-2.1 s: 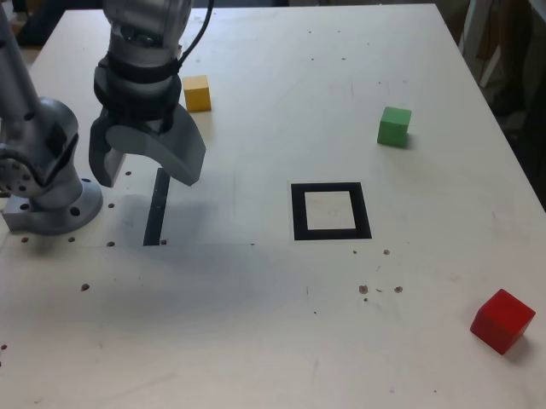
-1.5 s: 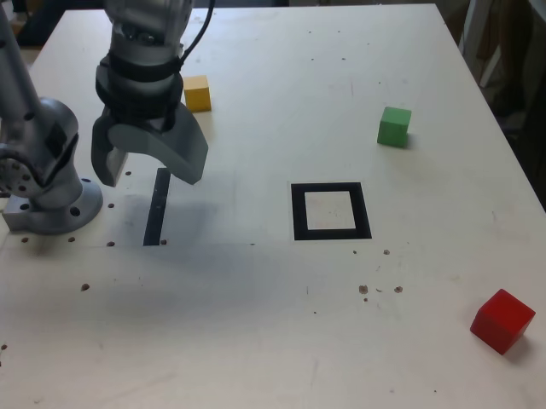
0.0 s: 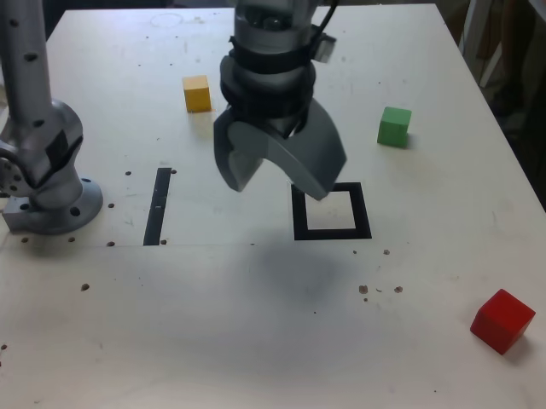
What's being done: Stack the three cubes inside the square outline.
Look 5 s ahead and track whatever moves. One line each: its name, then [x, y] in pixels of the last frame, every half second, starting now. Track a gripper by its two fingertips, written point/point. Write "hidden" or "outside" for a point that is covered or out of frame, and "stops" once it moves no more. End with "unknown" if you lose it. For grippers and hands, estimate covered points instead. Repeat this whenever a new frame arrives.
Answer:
red cube: [502, 321] [502, 321] [502, 321] [502, 321] [502, 321] [502, 321] [502, 321] [497, 317] [483, 308] [463, 289] [400, 211]
gripper: [324, 210]/[249, 177] [395, 239]/[317, 198] [454, 275]/[372, 223] [508, 308]/[423, 249] outside/[458, 272] outside/[466, 304] outside/[470, 321] [519, 350]/[479, 321] [515, 350]/[478, 323] [492, 324]/[454, 299] [422, 236]/[385, 220]

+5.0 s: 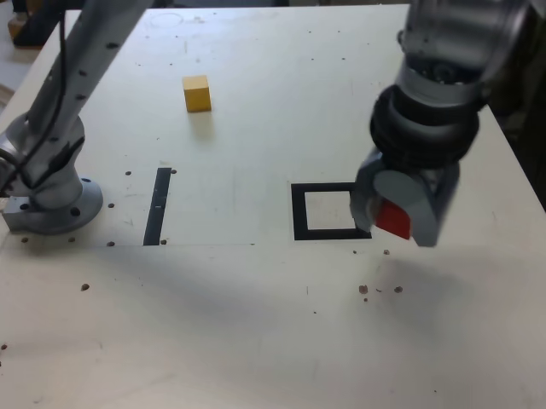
red cube: [400, 211] [352, 174] [329, 178] [330, 188] [330, 195] stops
gripper: [422, 236]/[385, 220] [375, 192]/[340, 184] [351, 195]/[317, 192] [351, 205]/[318, 203] [354, 210]/[316, 208] [386, 212]/[312, 207] [365, 177]/[291, 175] [290, 131]/[218, 124] [244, 107]/[175, 99] [217, 85]/[154, 78] [225, 100]/[169, 93]

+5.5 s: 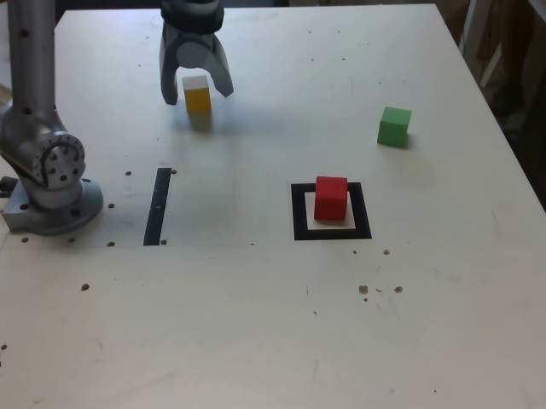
yellow cube: [197, 94] [194, 94] [190, 95] [212, 90] [242, 96] [276, 113] [307, 133] [324, 157] [331, 168] [335, 172] [335, 172]
gripper: [205, 105]/[178, 102] [197, 103]/[179, 101] [198, 102]/[180, 100] [220, 97]/[200, 93] [255, 100]/[233, 96] [288, 116]/[265, 110] [319, 145]/[296, 138] [335, 167]/[312, 160] [359, 187]/[321, 174] [386, 192]/[312, 168] [376, 145]/[307, 118]

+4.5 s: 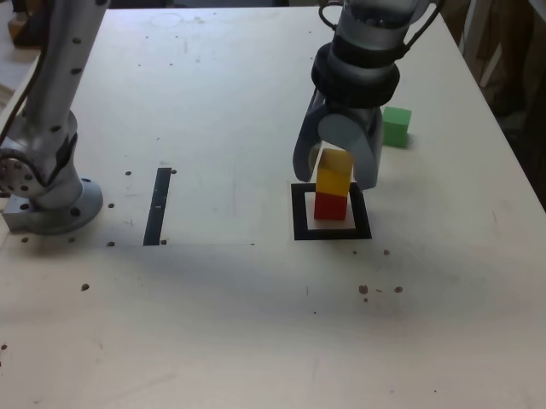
green cube: [394, 127] [394, 127] [394, 127] [394, 127] [394, 127] [394, 127] [387, 124] [375, 113] [351, 99] [336, 119] [340, 133]
gripper: [386, 192]/[312, 168] [376, 145]/[307, 118] [411, 127]/[346, 100] [423, 130]/[362, 105] [421, 142]/[373, 122] [395, 136]/[377, 128] [394, 135]/[377, 128] [384, 116]/[367, 109] [356, 106]/[336, 99] [347, 134]/[326, 126] [351, 147]/[329, 139]

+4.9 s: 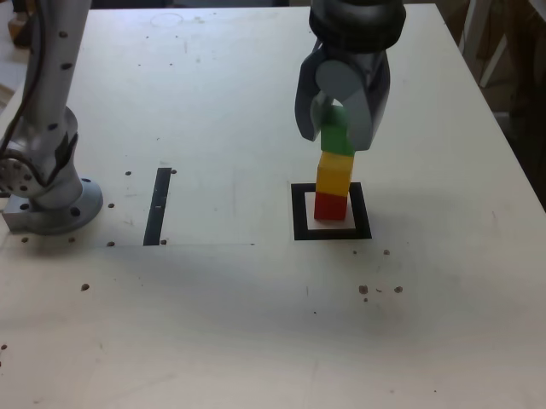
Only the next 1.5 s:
green cube: [340, 130] [339, 143] stops
gripper: [351, 143]/[328, 135] [390, 168]/[321, 143] [388, 150]/[310, 124] [312, 126]/[234, 104]

